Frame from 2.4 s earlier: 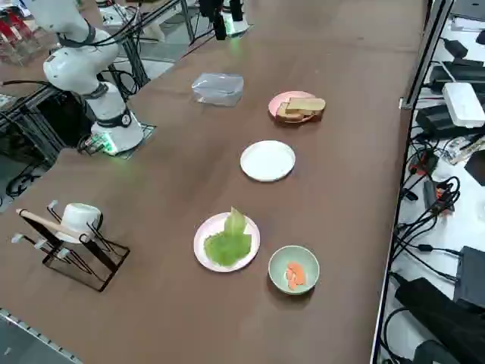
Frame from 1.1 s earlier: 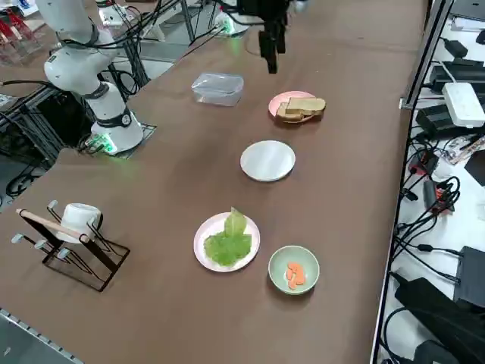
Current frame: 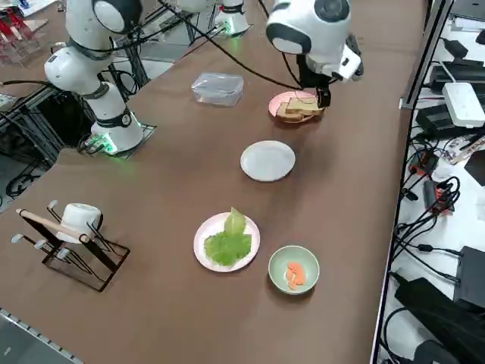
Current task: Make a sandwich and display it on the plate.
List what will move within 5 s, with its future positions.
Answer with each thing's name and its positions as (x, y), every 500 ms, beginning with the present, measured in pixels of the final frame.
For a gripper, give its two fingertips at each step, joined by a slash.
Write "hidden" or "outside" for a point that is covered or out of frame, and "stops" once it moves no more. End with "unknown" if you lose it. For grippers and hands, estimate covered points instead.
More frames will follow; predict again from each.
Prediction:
gripper: (321, 107)/(315, 82) (327, 112)/(320, 90) (330, 114)/(325, 93) (330, 118)/(326, 97) (327, 118)/(325, 98) (325, 117)/(323, 100) (323, 118)/(321, 102) (322, 117)/(321, 104) (322, 112)/(321, 108) (326, 102)/(326, 100) (324, 85)/(324, 83)

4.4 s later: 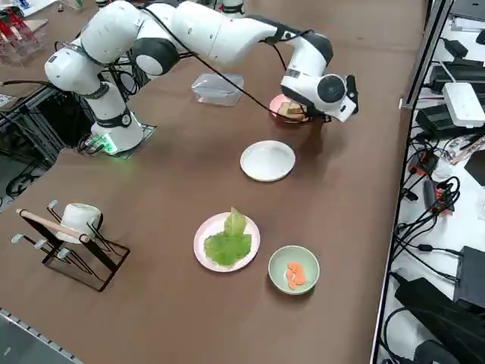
gripper: (324, 107)/(324, 105) (326, 89)/(325, 86) (320, 80)/(321, 78) (314, 96)/(314, 93) (300, 120)/(300, 117) (289, 141)/(289, 138) (285, 141)/(285, 139) (283, 143)/(283, 141) (282, 145)/(282, 143) stops

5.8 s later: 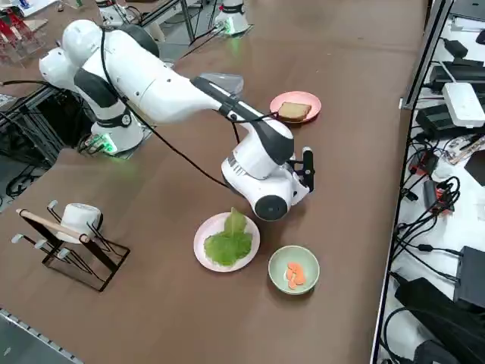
gripper: (283, 151)/(283, 148) (283, 157)/(282, 145) (285, 165)/(283, 139) (293, 159)/(289, 132) (298, 149)/(294, 117) (287, 153)/(286, 120) (278, 195)/(283, 161) (284, 228)/(285, 198) (300, 258)/(291, 230) (296, 266)/(288, 244) (291, 260)/(291, 259)

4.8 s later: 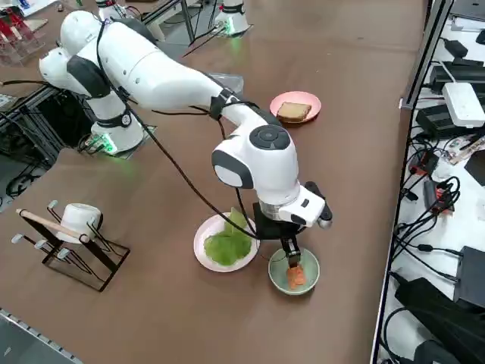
green bowl: (293, 270) (294, 267) (300, 216) (298, 161) (287, 142) (276, 133) (272, 130) (270, 128) (269, 126) (268, 127) (268, 130)
orange food pieces: (295, 275) (295, 271) (302, 221) (300, 167) (289, 149) (277, 141) hidden hidden hidden hidden hidden
gripper: (292, 264)/(289, 254) (290, 256)/(289, 254) (300, 205)/(300, 204) (306, 147)/(306, 146) (292, 123)/(293, 122) (285, 119)/(285, 118) (283, 116)/(284, 115) (283, 118)/(284, 117) (282, 114)/(283, 113) (279, 117)/(280, 116) (278, 118)/(279, 116)

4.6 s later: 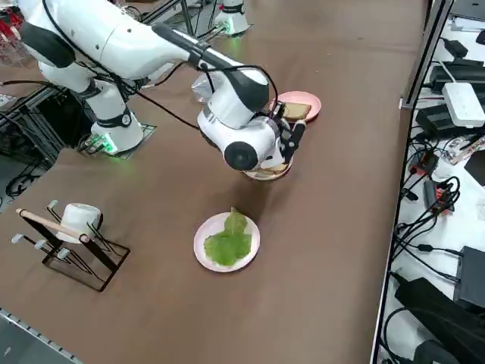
green bowl: (268, 127) (268, 131) (268, 134) (268, 134) (268, 134) (270, 134) (272, 133) (274, 132) (276, 131) (277, 130) (283, 154)
gripper: (279, 116)/(280, 115) (278, 119)/(278, 117) (275, 122)/(275, 121) (273, 122)/(273, 121) (272, 122)/(272, 121) (272, 119)/(272, 118) (270, 121)/(270, 119) (271, 117)/(271, 116) (270, 119)/(270, 118) (275, 117)/(275, 115) (285, 127)/(285, 125)

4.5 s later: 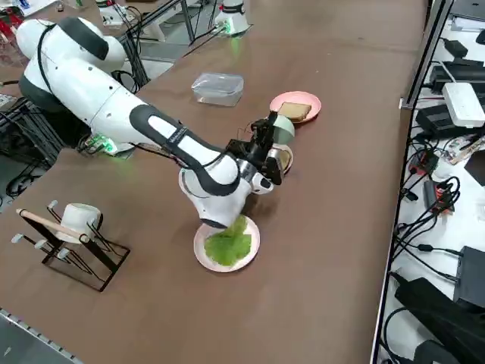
green bowl: (277, 130) (283, 154) (289, 178) (289, 211) (285, 239) (285, 249) (287, 248) stops
gripper: (275, 117)/(275, 115) (285, 127)/(285, 125) (293, 152)/(293, 151) (290, 190)/(290, 188) (282, 228)/(281, 227) (283, 236)/(282, 234) (288, 240)/(287, 233) (287, 245)/(283, 219) (267, 229)/(266, 200) (235, 233)/(239, 204) (220, 240)/(226, 213)

